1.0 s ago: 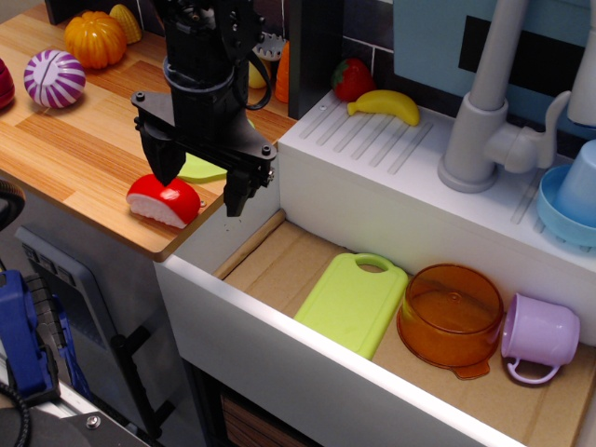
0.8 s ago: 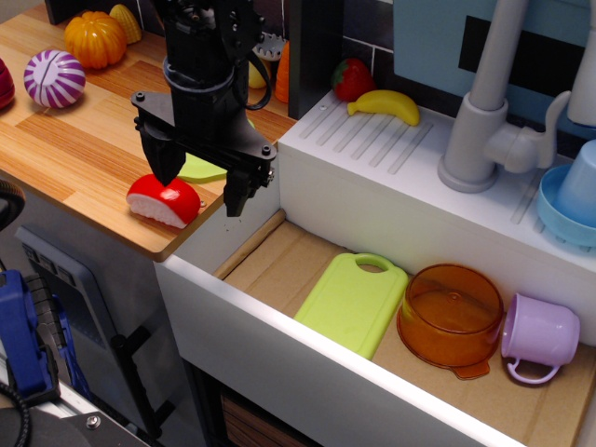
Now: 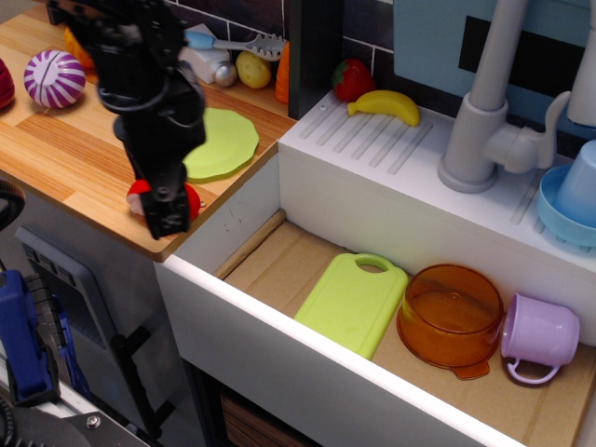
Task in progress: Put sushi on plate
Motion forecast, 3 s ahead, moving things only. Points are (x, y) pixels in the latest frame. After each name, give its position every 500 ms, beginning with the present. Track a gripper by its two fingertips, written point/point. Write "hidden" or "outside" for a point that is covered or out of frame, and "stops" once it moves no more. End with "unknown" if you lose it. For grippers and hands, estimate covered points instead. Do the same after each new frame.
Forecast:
red and white sushi: (164, 200) (164, 200) (164, 200) (161, 202) (150, 202) (176, 163) (204, 142)
black robot gripper: (162, 179)/(170, 236) (170, 173)/(169, 227) (177, 177)/(177, 230) (175, 183)/(178, 233) (170, 193)/(177, 225) (197, 154)/(203, 186) (224, 133)/(230, 166)

